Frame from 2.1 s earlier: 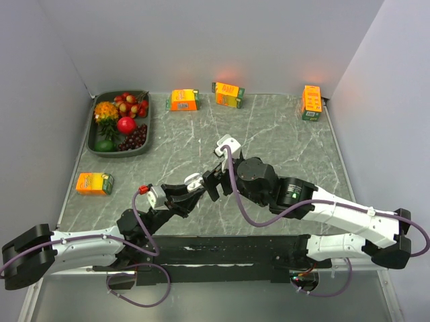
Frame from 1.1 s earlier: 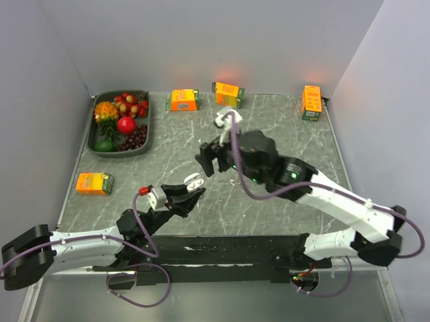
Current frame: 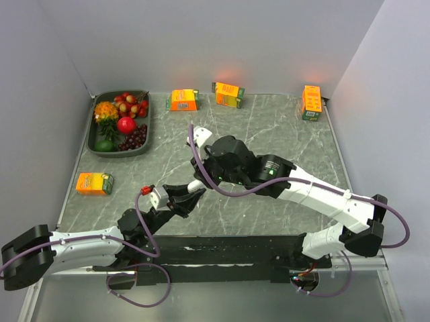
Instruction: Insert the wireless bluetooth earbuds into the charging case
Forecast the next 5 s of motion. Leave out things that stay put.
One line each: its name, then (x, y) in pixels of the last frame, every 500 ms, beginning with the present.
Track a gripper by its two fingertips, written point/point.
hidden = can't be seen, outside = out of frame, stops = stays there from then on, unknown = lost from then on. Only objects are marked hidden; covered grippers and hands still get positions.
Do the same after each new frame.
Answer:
white charging case: (196, 185) (196, 171) (204, 148) (203, 142) hidden (201, 146) stops
robot's left gripper: (201, 183)/(205, 188) (201, 171)/(205, 174) (207, 157)/(210, 157) (205, 149)/(208, 147) (202, 152)/(207, 149) (197, 159)/(204, 155) (179, 158)/(197, 153) (183, 188)/(200, 181) (182, 192)/(203, 186) (182, 200)/(204, 197) (187, 197)/(206, 198)
robot's right gripper: (195, 175)/(197, 172) (214, 156)/(230, 146) (223, 163)/(241, 157) (230, 165)/(248, 159) (232, 166)/(250, 160) (232, 166)/(250, 160) (230, 167)/(249, 162) (229, 175)/(251, 172) stops

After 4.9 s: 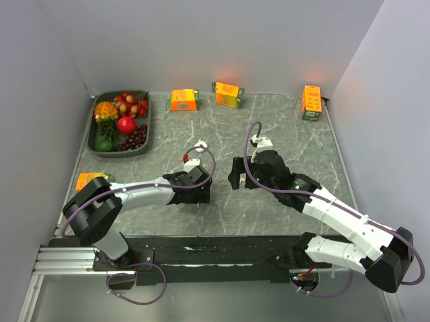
beige charging case: hidden hidden hidden hidden (200, 186) (198, 180) stops
robot's left gripper: (185, 198)/(205, 198) (188, 196)/(205, 197) (186, 194)/(202, 195) (186, 194)/(201, 195) (187, 197)/(199, 198) (194, 177)/(205, 185) (194, 171)/(205, 181) stops
robot's right gripper: (230, 177)/(251, 173) (230, 177)/(251, 173) (231, 177)/(252, 173) (231, 177)/(252, 173) (230, 177)/(252, 173) (219, 169)/(238, 160) (206, 179)/(225, 166) (198, 175)/(213, 163) (197, 178)/(207, 170) (198, 178)/(203, 174) (198, 177)/(202, 174)

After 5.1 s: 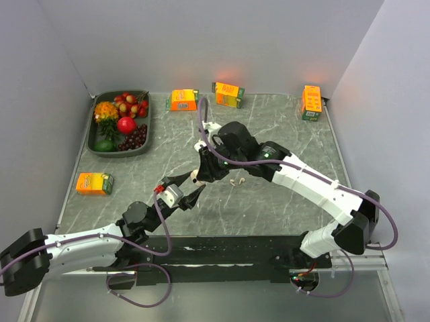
beige charging case: (198, 177) (198, 177) (199, 177) (200, 178) (198, 174) (199, 174) (200, 174) (201, 174) (201, 174) (202, 173) (206, 175)
robot's right gripper: (199, 177)/(203, 174) (200, 176)/(203, 173) (201, 175)/(204, 174) (203, 175)/(205, 173) (208, 168)/(214, 165) (204, 170)/(215, 164) (203, 168)/(211, 164) (203, 169)/(207, 167) (204, 168)/(204, 168) (205, 169)/(205, 169) (210, 164)/(211, 164)

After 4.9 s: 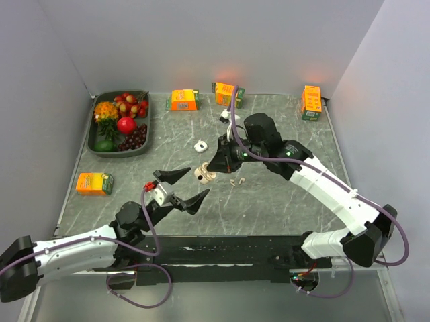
beige charging case: (205, 174) (209, 177) (213, 181) (217, 184) (216, 187) (215, 188) (215, 185) (214, 181) (208, 176) (197, 171) (196, 172)
robot's left gripper: (191, 168)/(209, 188) (193, 163)/(206, 184) (210, 179)/(214, 201) (214, 180)/(215, 201) (216, 185)/(216, 200) (216, 191)/(216, 198) (217, 189)/(217, 196) (216, 184)/(217, 191) (211, 178)/(214, 184) (201, 173)/(204, 178) (199, 175)/(203, 181)
robot's right gripper: (208, 167)/(208, 167) (220, 167)/(221, 166) (222, 171)/(223, 170) (217, 178)/(217, 177) (214, 181)/(215, 180) (214, 182)/(214, 180) (213, 182)/(214, 177) (211, 179)/(215, 167) (233, 156)/(244, 151) (238, 171)/(249, 170) (237, 176)/(247, 177)

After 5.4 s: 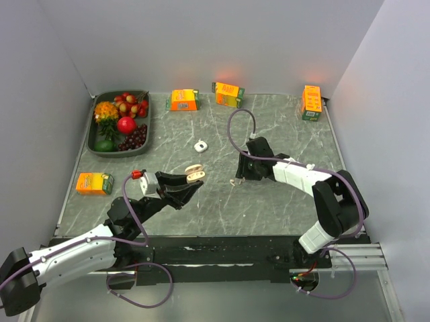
robot's right gripper: (237, 176)/(246, 177) (237, 178)/(246, 179) (239, 180)/(246, 181) (241, 181)/(243, 181) (239, 179)/(249, 180) (240, 173)/(249, 174) (240, 175)/(249, 176) (240, 175)/(249, 176) (241, 177)/(249, 177) (244, 177)/(247, 177) (241, 160)/(244, 160)

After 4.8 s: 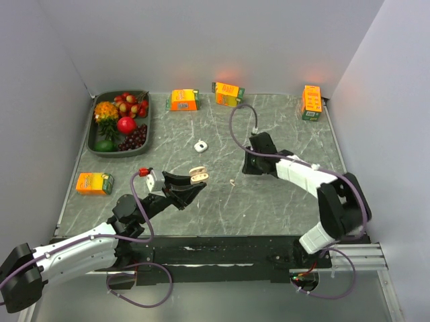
beige charging case: (199, 175) (197, 173) (196, 167) (196, 162) (196, 162) (193, 161) (191, 161) (193, 164) stops
beige earbud: hidden hidden (225, 148) (220, 154) (207, 158) (206, 158) (212, 162) (207, 164) (201, 162) (202, 160) (203, 158)
robot's left gripper: (202, 177)/(205, 183) (200, 175)/(204, 180) (199, 169)/(203, 174) (199, 163)/(203, 169) (199, 163)/(204, 168) (198, 162)/(202, 168) (196, 162)/(200, 168) (197, 164)/(201, 170) stops
robot's right gripper: (244, 171)/(247, 171) (232, 147)/(235, 146) (227, 146)/(230, 143) (218, 156)/(220, 153) (204, 158)/(207, 155) (201, 158)/(204, 155) (206, 166)/(209, 162) (206, 165)/(208, 161) (200, 162)/(203, 159) (199, 162)/(202, 159) (202, 158)/(205, 154)

